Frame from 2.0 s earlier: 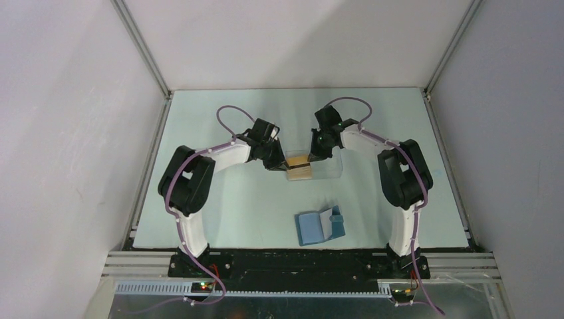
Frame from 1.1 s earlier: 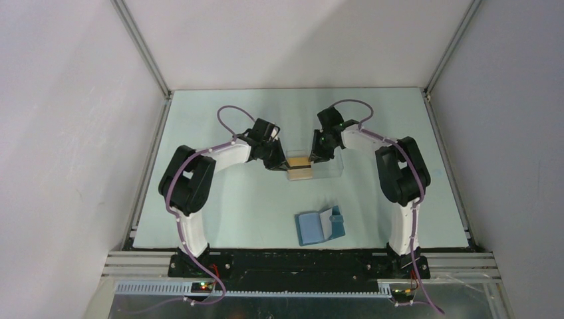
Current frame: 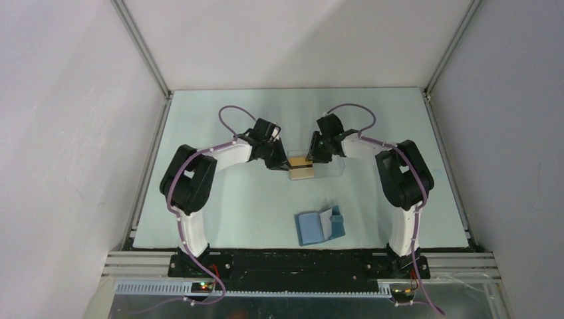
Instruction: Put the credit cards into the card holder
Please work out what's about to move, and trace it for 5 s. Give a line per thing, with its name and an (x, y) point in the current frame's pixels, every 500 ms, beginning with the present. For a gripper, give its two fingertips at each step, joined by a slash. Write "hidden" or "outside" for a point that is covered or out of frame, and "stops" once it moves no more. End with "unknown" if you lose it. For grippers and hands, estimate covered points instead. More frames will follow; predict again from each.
robot's left gripper: (290, 169)/(291, 169) (291, 169)/(292, 169) (291, 169)/(292, 169) (292, 169)/(292, 169) (292, 170)/(292, 170) (290, 171)/(292, 171) (288, 169)/(294, 168) (290, 153)/(296, 152) (289, 158)/(291, 158) stops
robot's right gripper: (308, 159)/(313, 160) (308, 156)/(312, 157) (310, 152)/(310, 152) (317, 152)/(318, 152) (317, 153)/(324, 155) (310, 158)/(318, 159) (310, 163)/(316, 164) (311, 163)/(317, 164) (310, 165)/(314, 166) stops

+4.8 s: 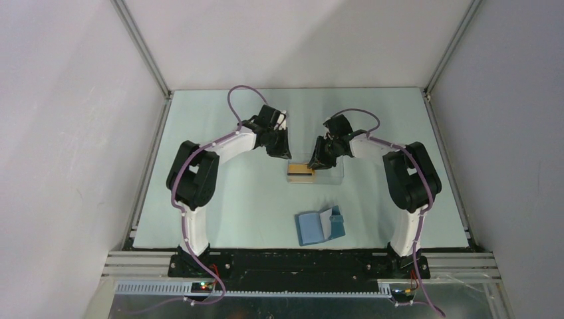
gold card with black stripe: (300, 172) (298, 170) (294, 167) (294, 168) (294, 169) (296, 156) (300, 172) (303, 198) (303, 204) (298, 184) (295, 167)
robot's left gripper: (290, 158)/(291, 158) (290, 158)/(290, 158) (290, 157)/(290, 157) (289, 157)/(290, 157) (289, 157)/(290, 157) (271, 138)/(288, 138) (277, 156)/(290, 164) (294, 201)/(295, 209) (298, 213)/(298, 213) (293, 184)/(293, 184) (294, 171)/(294, 171)
robot's right gripper: (308, 167)/(311, 168) (306, 162)/(309, 163) (301, 159)/(304, 160) (296, 156)/(298, 157) (295, 166)/(298, 167) (298, 158)/(298, 158) (304, 168)/(304, 168) (306, 209)/(306, 209) (305, 207)/(305, 207) (318, 177)/(329, 176) (301, 172)/(304, 173)

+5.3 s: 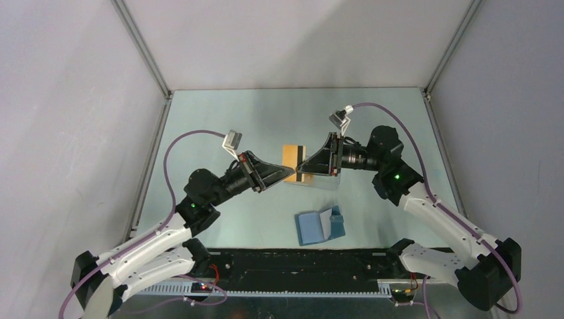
gold card with black stripe: (293, 164) (293, 167) (316, 189) (313, 211) (326, 211) (327, 214) (324, 221) (323, 226) stops
robot's left gripper: (294, 169)/(294, 169) (294, 174)/(295, 174) (287, 197)/(293, 190) (295, 215)/(298, 212) (296, 218)/(297, 217) (298, 217)/(298, 217) stops
robot's right gripper: (297, 168)/(297, 169) (295, 168)/(295, 168) (319, 191)/(319, 191) (315, 213)/(315, 213) (327, 214)/(327, 214) (328, 216)/(328, 216) (326, 223)/(326, 223) (324, 228)/(324, 228) (324, 230)/(324, 230) (320, 229)/(326, 232) (312, 227)/(326, 232)

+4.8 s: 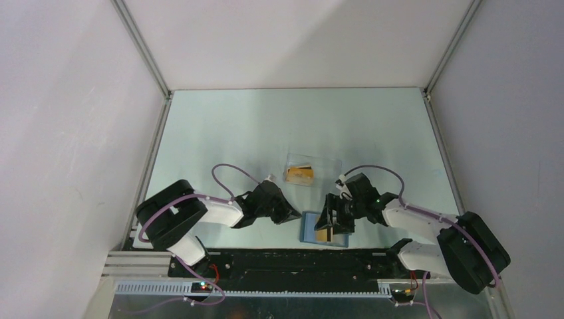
gold card with black stripe: (324, 230) (313, 228) (302, 224) (297, 220) stops
blue card holder: (324, 229) (319, 231) (310, 224) (305, 219) stops
robot's left gripper: (300, 215)/(300, 215) (299, 213)/(299, 213) (285, 214)/(285, 214) (270, 213)/(277, 207) (275, 219)/(281, 214) (281, 213)/(289, 208) (285, 210)/(291, 205) (279, 214)/(286, 208) (284, 208)/(291, 203) (284, 214)/(291, 210) (287, 214)/(294, 209)
robot's right gripper: (316, 228)/(329, 232) (303, 229)/(318, 233) (291, 223)/(308, 227) (289, 212)/(307, 214) (289, 222)/(300, 222) (295, 217)/(303, 218) (306, 218)/(306, 218) stops

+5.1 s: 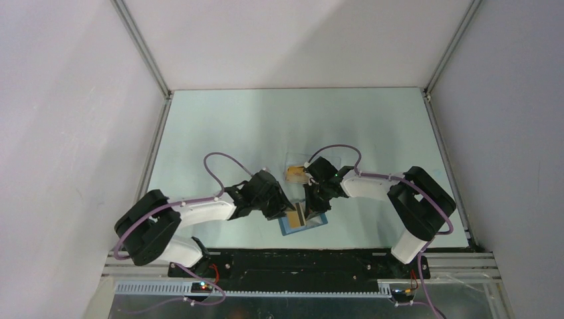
robot's left gripper: (286, 214)/(294, 209) (285, 213)/(296, 207) (280, 215)/(291, 209) (284, 213)/(293, 209) (283, 211)/(294, 207) (286, 209)/(296, 206) (284, 214)/(294, 210) (281, 216)/(293, 212) (285, 212)/(293, 209) (291, 209)/(297, 207) (300, 207)/(304, 206)

